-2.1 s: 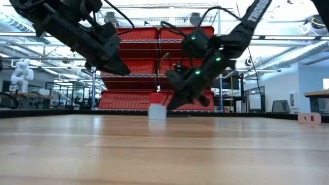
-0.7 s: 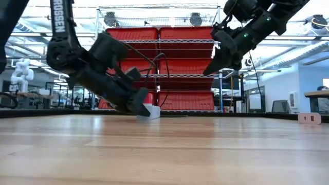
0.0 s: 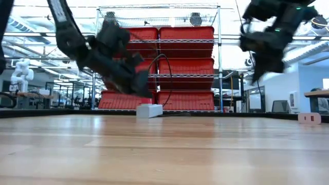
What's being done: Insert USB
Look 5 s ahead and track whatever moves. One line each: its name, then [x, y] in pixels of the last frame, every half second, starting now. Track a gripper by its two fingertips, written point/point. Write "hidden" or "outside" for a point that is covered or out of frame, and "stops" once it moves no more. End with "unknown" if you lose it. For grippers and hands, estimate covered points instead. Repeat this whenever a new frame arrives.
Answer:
pink USB charger: [309, 118] [309, 118] [294, 118] [255, 118] [226, 118] [212, 118] [204, 119] stops
wide white power strip with USB ports: hidden hidden hidden hidden hidden hidden hidden hidden [3, 119] [36, 119] hidden
robot's left gripper: [153, 97]/[153, 97] [125, 79]/[125, 79] [97, 88]/[97, 88] [84, 89]/[84, 89] [57, 63]/[57, 63] outside outside outside outside [81, 98]/[81, 98] [74, 1]/[74, 1]
robot's right gripper: [251, 86]/[251, 86] [312, 98]/[312, 98] [316, 111]/[316, 111] [276, 116]/[276, 116] [229, 106]/[229, 106] [211, 93]/[211, 93] [215, 87]/[215, 87] [210, 100]/[210, 100] [195, 88]/[195, 88] [199, 68]/[198, 68] [218, 96]/[205, 93]

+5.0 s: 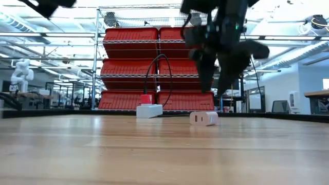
pink USB charger: [204, 119] [204, 119] [207, 119] [203, 110] [171, 79] [154, 65] [155, 68] [157, 72] [143, 88] [125, 103] [125, 93]
wide white power strip with USB ports: hidden hidden hidden hidden hidden hidden hidden [92, 115] [100, 115] [93, 116] [62, 120]
robot's left gripper: [74, 1]/[74, 1] outside [15, 2]/[15, 2] outside outside outside outside [33, 119]/[33, 119] [61, 120]/[61, 120] [64, 120]/[64, 120] [61, 119]/[61, 119]
robot's right gripper: [218, 96]/[205, 93] [208, 109]/[191, 104] [219, 126]/[198, 122] [215, 124]/[201, 121] [166, 74]/[155, 74] [135, 41]/[126, 47] [139, 32]/[128, 40] [147, 36]/[135, 42] [143, 87]/[141, 88] [110, 104]/[109, 105] [110, 102]/[107, 105]

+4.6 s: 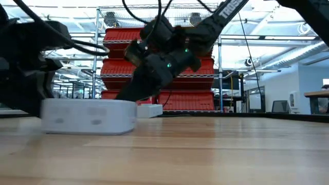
pink USB charger: [122, 104] [126, 90] [133, 41] [136, 44] [118, 61] [120, 73] [122, 73] [127, 75] [130, 75] [138, 75] [142, 75]
wide white power strip with USB ports: [89, 117] [56, 121] [75, 117] [83, 116] [90, 117] [95, 119] [97, 119] [104, 119] [107, 119] [114, 119] [119, 119]
robot's left gripper: [61, 121]/[61, 121] [62, 118]/[62, 118] [66, 111]/[66, 111] [72, 111]/[72, 111] [74, 112]/[74, 112] [74, 112]/[74, 112] [72, 113]/[72, 113] [71, 114]/[71, 114] [71, 114]/[71, 114] [70, 115]/[70, 115] [68, 116]/[68, 116]
robot's right gripper: [112, 104]/[111, 107] [114, 98]/[111, 100] [137, 3]/[123, 17] [140, 22]/[125, 32] [118, 44]/[102, 53] [121, 55]/[106, 63] [125, 66]/[110, 74] [132, 68]/[116, 75] [134, 67]/[118, 75] [144, 62]/[126, 70] [148, 66]/[129, 73]

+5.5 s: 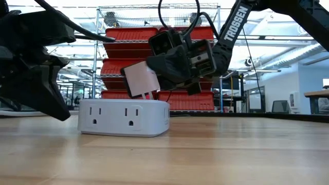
pink USB charger: [142, 79] [138, 78] [140, 67] [144, 64] [150, 67] [152, 71] [153, 75] [154, 80] [153, 83] [151, 86] [148, 87]
wide white power strip with USB ports: [124, 118] [124, 116] [116, 116] [118, 116] [126, 116] [130, 115] stops
robot's left gripper: [67, 117]/[67, 117] [77, 103]/[77, 103] [83, 93]/[83, 93] [68, 95]/[68, 95] [77, 119]/[77, 119] [125, 129]/[125, 129] [127, 128]/[127, 128] [126, 128]/[126, 128] [127, 127]/[127, 127] [128, 127]/[128, 127] [129, 126]/[129, 126]
robot's right gripper: [148, 80]/[131, 87] [134, 63]/[124, 71] [121, 43]/[123, 53] [139, 56]/[151, 66] [129, 52]/[144, 59] [148, 58]/[162, 60] [137, 74]/[151, 75] [129, 75]/[142, 78] [144, 64]/[154, 70] [141, 74]/[153, 80] [140, 75]/[151, 80]

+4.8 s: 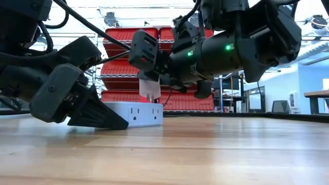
pink USB charger: [150, 87] [142, 87] [139, 86] [141, 85] [141, 88] [144, 90] [147, 92] [148, 92] [148, 92] [146, 92] [145, 91]
robot's right gripper: [142, 75]/[153, 80] [136, 77]/[148, 82] [132, 77]/[144, 80] [132, 72]/[144, 75] [133, 81]/[145, 83] [140, 89]/[152, 91] [141, 92]/[153, 93] [139, 95]/[158, 97] [142, 71]/[160, 73] [139, 64]/[143, 66] [144, 83]/[144, 83]

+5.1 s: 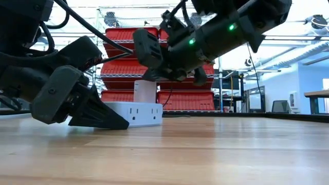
pink USB charger: [145, 91] [141, 90] [136, 88] [133, 87] [133, 87] stops
wide white power strip with USB ports: [131, 115] [124, 115] [118, 115] [114, 116] [113, 116] [113, 116] stops
robot's left gripper: [127, 127]/[127, 127] [106, 132]/[106, 132] [95, 96]/[95, 96] [107, 67]/[107, 67] [131, 55]/[131, 55] [133, 42]/[133, 42] [142, 38]/[142, 38] [144, 46]/[144, 46] [140, 55]/[140, 53] [141, 55]/[141, 53] [142, 56]/[142, 56]
robot's right gripper: [143, 80]/[144, 80] [200, 33]/[201, 35] outside outside outside outside outside outside outside outside outside

